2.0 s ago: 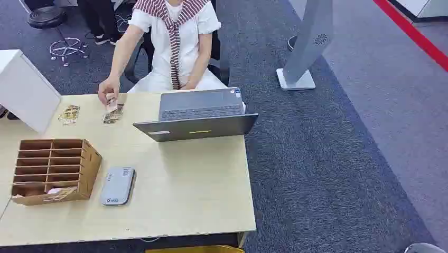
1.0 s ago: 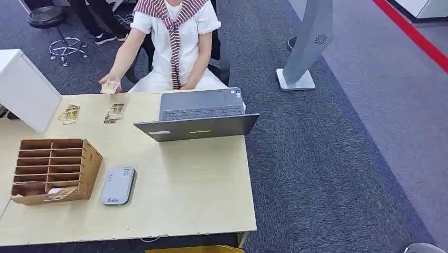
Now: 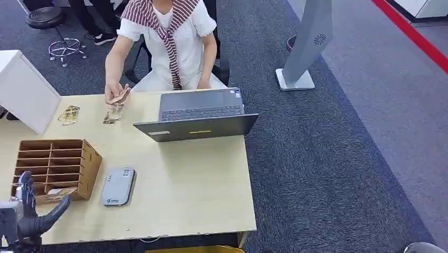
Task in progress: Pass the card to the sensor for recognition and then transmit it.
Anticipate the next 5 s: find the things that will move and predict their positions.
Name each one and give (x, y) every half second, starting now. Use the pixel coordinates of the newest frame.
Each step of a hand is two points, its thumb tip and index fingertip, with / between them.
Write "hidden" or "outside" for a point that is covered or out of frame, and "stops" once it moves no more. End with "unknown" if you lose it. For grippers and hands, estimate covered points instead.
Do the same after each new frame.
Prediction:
yellow picture card: (120, 96) (89, 117) (91, 113) (94, 91) (95, 91) (91, 82) (95, 92) (94, 130) (99, 165) (104, 177) (105, 181)
robot hand: (68, 197)/(27, 174) (90, 158)/(52, 124) (87, 124)/(62, 73) (100, 100)/(76, 43) (102, 96)/(87, 54) (94, 85)/(94, 77) (97, 94)/(93, 87) (101, 129)/(101, 123) (106, 163)/(107, 158) (111, 176)/(111, 171) (111, 181)/(111, 175)
human hand on the left: (110, 100)/(119, 101) (91, 113)/(85, 118) (90, 110)/(81, 115) (94, 86)/(82, 94) (97, 85)/(84, 93) (97, 80)/(90, 89) (126, 88)/(121, 96) (120, 112)/(108, 118) (122, 112)/(108, 118) (122, 111)/(111, 117) (123, 108)/(114, 115)
human hand on the right: (197, 89)/(202, 96) (190, 93)/(193, 99) outside outside outside outside outside outside outside outside outside

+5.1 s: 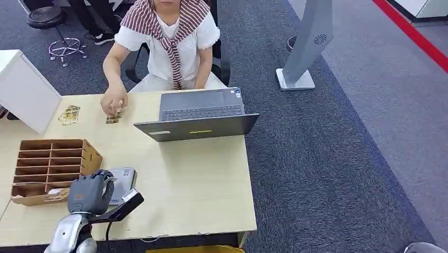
yellow picture card: (106, 182) (108, 180) (108, 180) (108, 180) (99, 159) (80, 116) (75, 103) (70, 91) (79, 86) (118, 98) (119, 106)
yellow picture card: (116, 111) (144, 118) (144, 117) (135, 117) (129, 117) (128, 117) (127, 117) stops
robot hand: (111, 182)/(111, 175) (113, 180)/(113, 174) (113, 180)/(113, 174) (113, 180)/(113, 174) (103, 160)/(103, 154) (82, 116)/(83, 111) (76, 104)/(77, 99) (70, 92)/(71, 86) (71, 90)/(64, 72) (81, 105)/(54, 60) (91, 145)/(72, 106)
human hand on the left: (123, 107)/(115, 115) (151, 115)/(146, 121) (150, 114)/(145, 121) (144, 117)/(136, 124) (140, 118)/(130, 125) (136, 114)/(127, 122) (114, 100)/(105, 108) (92, 87)/(83, 94) (85, 81)/(79, 89) (112, 94)/(109, 99) (117, 102)/(113, 104)

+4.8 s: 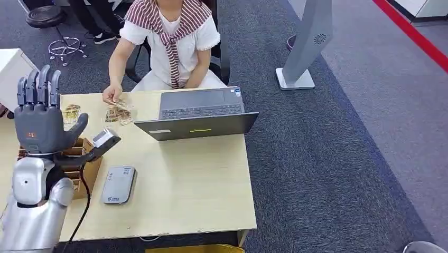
yellow picture card: hidden hidden hidden (60, 194) (60, 194) (60, 194) (60, 194) (61, 192) (64, 186) (63, 182) (60, 172)
robot hand: (85, 115)/(58, 71) (101, 191)/(93, 158) (92, 194)/(85, 159) (83, 197)/(77, 160) (74, 198)/(66, 160) (68, 199)/(58, 160) (66, 201)/(56, 161) (66, 197)/(57, 165) (61, 189)/(60, 181) (60, 185)/(60, 177) (57, 174)/(58, 167)
human hand on the left: (115, 101)/(113, 104) (120, 103)/(113, 103) (133, 98)/(127, 100) (146, 93)/(141, 96) (151, 91)/(147, 95) (151, 91)/(148, 95) (151, 91)/(148, 95) (151, 91)/(148, 95) (151, 91)/(148, 95) (151, 91)/(148, 95) (136, 91)/(133, 100)

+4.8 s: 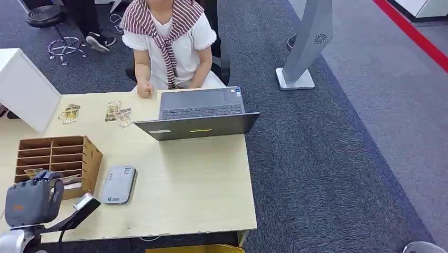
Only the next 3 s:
yellow picture card: (62, 180) (56, 161) (50, 142) (55, 122) (67, 102) (76, 91) (79, 93)
robot hand: (59, 182)/(59, 175) (54, 163)/(55, 156) (48, 144)/(51, 137) (55, 124)/(57, 118) (69, 104)/(71, 97) (78, 96)/(77, 80) (80, 102)/(73, 69)
human hand on the left: (151, 91)/(148, 95) (114, 92)/(110, 107) (76, 93)/(73, 120) (63, 90)/(62, 117) (66, 85)/(68, 104) (72, 85)/(71, 96) (78, 89)/(70, 98)

